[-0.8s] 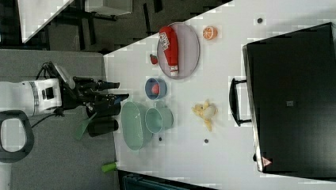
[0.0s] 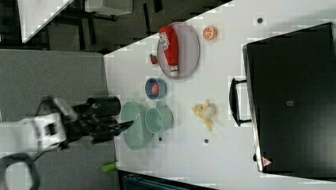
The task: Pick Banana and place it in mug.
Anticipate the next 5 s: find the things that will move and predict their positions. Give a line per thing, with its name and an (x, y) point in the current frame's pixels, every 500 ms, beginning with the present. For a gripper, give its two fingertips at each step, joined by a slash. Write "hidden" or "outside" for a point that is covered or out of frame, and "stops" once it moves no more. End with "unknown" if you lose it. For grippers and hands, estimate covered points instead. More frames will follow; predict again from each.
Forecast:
yellow plush peeled banana: (206, 113) (206, 113) (206, 113) (206, 112) (202, 110) (175, 108) (148, 106) (129, 106) (127, 114) (126, 121) (143, 121)
black two-finger robot gripper: (133, 122)/(118, 122) (170, 112)/(153, 114) (197, 105)/(180, 111) (208, 108)/(193, 113) (212, 112)/(200, 114) (185, 111)/(173, 113) (157, 111)/(146, 112) (137, 112)/(126, 113) (134, 120)/(124, 118) (131, 127)/(122, 123) (144, 127)/(135, 122)

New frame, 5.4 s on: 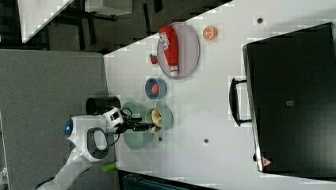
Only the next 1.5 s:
black two-finger robot gripper: (155, 125)/(146, 120) (147, 128)/(133, 116) (140, 131)/(120, 111) (132, 134)/(107, 107)

